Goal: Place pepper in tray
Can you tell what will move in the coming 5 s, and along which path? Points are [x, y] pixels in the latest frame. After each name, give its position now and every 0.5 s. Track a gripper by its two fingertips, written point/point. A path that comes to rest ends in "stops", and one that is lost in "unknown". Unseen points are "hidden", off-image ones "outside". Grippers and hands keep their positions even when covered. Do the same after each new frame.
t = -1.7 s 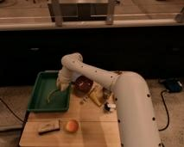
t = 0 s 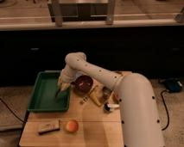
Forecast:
robot's right gripper: [62, 93]/[58, 85] [62, 93]/[58, 85] [65, 95]/[56, 81] stops

